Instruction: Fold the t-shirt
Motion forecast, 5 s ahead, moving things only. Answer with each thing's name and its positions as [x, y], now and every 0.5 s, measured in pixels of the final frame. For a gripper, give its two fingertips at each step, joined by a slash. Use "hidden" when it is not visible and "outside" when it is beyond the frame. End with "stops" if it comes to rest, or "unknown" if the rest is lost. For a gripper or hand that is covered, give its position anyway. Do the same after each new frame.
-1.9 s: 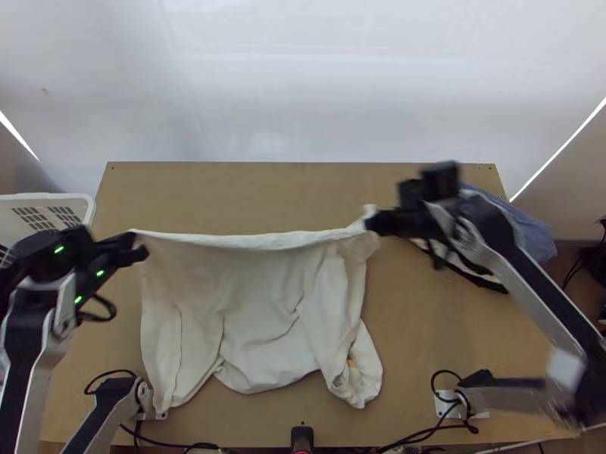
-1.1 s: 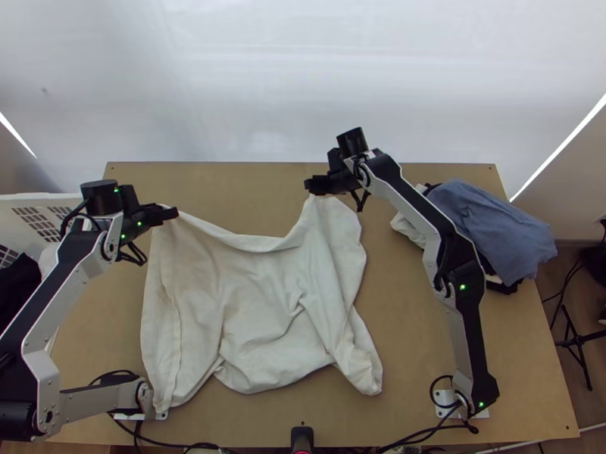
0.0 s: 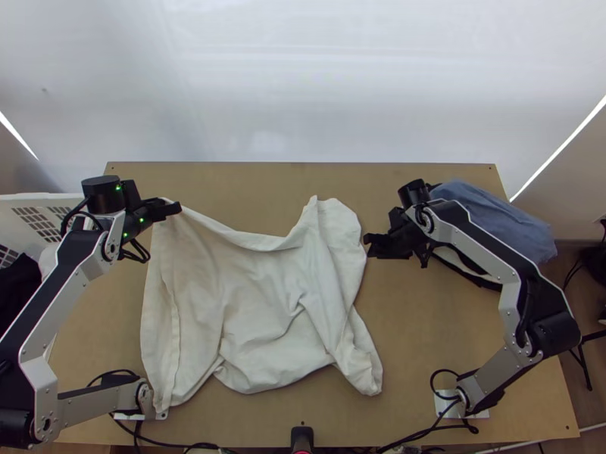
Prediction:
white printed t-shirt: [259, 302] [259, 302] [261, 291] [264, 281] [281, 201] [272, 146] [280, 197] [288, 248] [295, 299] [292, 290] [289, 282]
robot's left gripper: [163, 202]/[163, 202] [163, 202]/[163, 202] [161, 202]/[161, 202] [149, 174]/[149, 174] [140, 123]/[140, 123] [34, 64]/[34, 64] outside [62, 195]/[62, 195] [172, 201]/[172, 201] [172, 170]/[172, 170] [172, 168]/[181, 165]
robot's right gripper: [367, 255]/[378, 257] [362, 258]/[373, 259] [358, 260]/[363, 260] [373, 193]/[373, 193] [398, 101]/[398, 101] [494, 85]/[495, 85] outside [495, 187]/[496, 187] [393, 181]/[394, 181] [367, 160]/[368, 160] [361, 156]/[375, 156]

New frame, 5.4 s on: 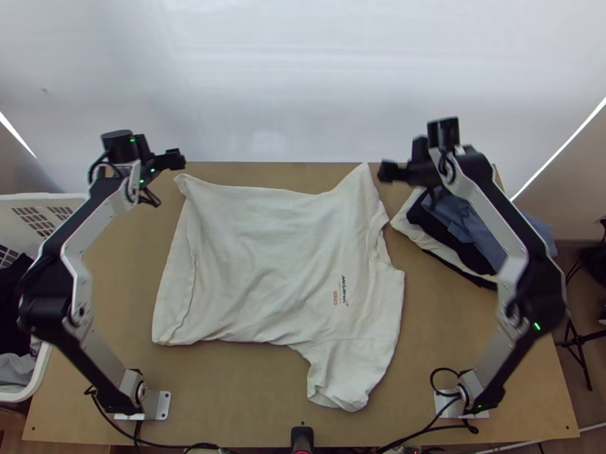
robot's left gripper: [152, 158]/[181, 154] [136, 168]/[170, 170] [146, 190]/[180, 195] [149, 198]/[184, 203] [154, 198]/[188, 202] [156, 197]/[189, 201] [153, 221]/[186, 230] [156, 296]/[166, 329] [159, 323]/[156, 358] [160, 338]/[160, 359] [163, 344]/[165, 361]
robot's right gripper: [375, 173]/[403, 177] [396, 265]/[428, 272] [390, 323]/[419, 333] [388, 351]/[412, 359] [378, 361]/[400, 366] [378, 355]/[390, 358] [386, 353]/[386, 353] stops

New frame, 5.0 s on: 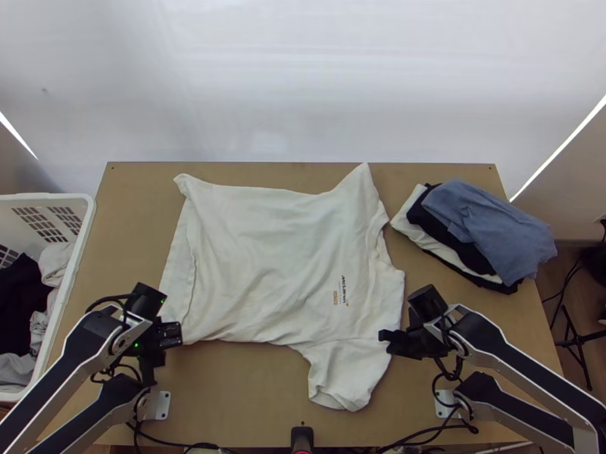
white printed t-shirt: [287, 275] [287, 275] [287, 275] [287, 275] [287, 272] [290, 256] [293, 240] [295, 218] [293, 191] [297, 160] [302, 130]
robot's left gripper: [163, 344]/[165, 361] [160, 327]/[165, 362] [157, 331]/[165, 364] [162, 331]/[167, 351] [170, 329]/[170, 329] [188, 291]/[188, 291] [198, 244]/[198, 244] [181, 187]/[181, 187] [161, 140]/[161, 140] [65, 55]/[65, 55] outside
robot's right gripper: [386, 351]/[387, 351] [387, 351]/[387, 351] [387, 351]/[387, 351] [387, 351]/[387, 351] [387, 349]/[387, 349] [389, 316]/[389, 316] [403, 248]/[403, 248] [409, 187]/[409, 187] [415, 139]/[416, 139] [492, 38]/[492, 38] outside

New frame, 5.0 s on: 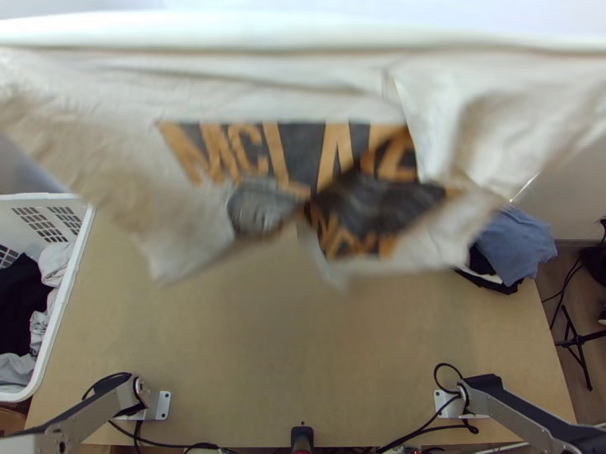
white printed t-shirt: [302, 130] [298, 182] [293, 234] [286, 258] [273, 168] [283, 98] [287, 171] [292, 245] [295, 302] [294, 295] [293, 288]
robot's left gripper: outside outside [114, 224]/[114, 224] [126, 182]/[126, 182] [63, 87]/[63, 87] outside outside [125, 202]/[125, 202] [175, 204]/[175, 204] [174, 184]/[174, 184] [173, 190]/[173, 190]
robot's right gripper: outside [574, 201]/[574, 201] [453, 223]/[454, 223] [414, 161]/[414, 161] [453, 56]/[453, 56] [589, 43]/[589, 43] outside [428, 189]/[428, 189] [399, 194]/[399, 194] [390, 174]/[390, 174] [395, 185]/[395, 185]

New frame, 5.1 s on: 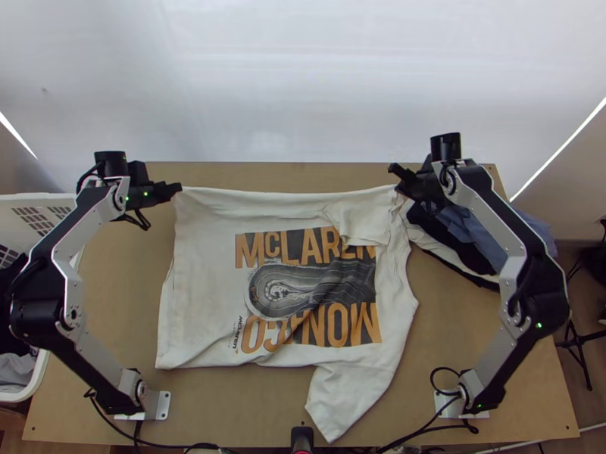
white printed t-shirt: [293, 287] [292, 292] [291, 298] [291, 304] stops
robot's left gripper: [174, 193]/[174, 193] [178, 218]/[178, 218] [175, 232]/[175, 232] [178, 251]/[178, 251] [174, 263]/[174, 263] [171, 259]/[194, 266] [170, 266]/[194, 276] [177, 267]/[202, 279] stops
robot's right gripper: [396, 188]/[396, 188] [403, 213]/[403, 213] [396, 243]/[396, 243] [393, 256]/[393, 256] [397, 268]/[397, 268] [387, 261]/[406, 270] [389, 314]/[419, 330] [390, 367]/[421, 372] [383, 380]/[404, 380] [381, 373]/[394, 374] [383, 376]/[399, 377]

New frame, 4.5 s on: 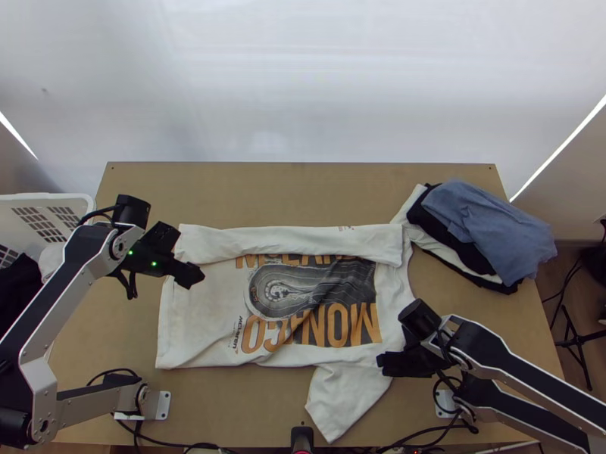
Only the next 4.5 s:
white printed t-shirt: [291, 305] [291, 305] [291, 305] [291, 305] [291, 305] [291, 305] [291, 305] [297, 302] [301, 297] [301, 292]
robot's left gripper: [179, 268]/[204, 280] [180, 268]/[204, 281] [174, 289]/[197, 304] [154, 325]/[167, 353] [146, 348]/[166, 370] [145, 360]/[167, 381] [164, 373]/[169, 377] [189, 338]/[189, 338] [189, 307]/[189, 307] [182, 299]/[182, 299]
robot's right gripper: [381, 373]/[394, 374] [383, 376]/[399, 377] [386, 372]/[388, 372] [386, 370]/[387, 370] [387, 370]/[387, 370] [386, 370]/[386, 370] [386, 370]/[386, 370] [384, 356]/[384, 356] [388, 339]/[389, 339] [394, 328]/[395, 328]

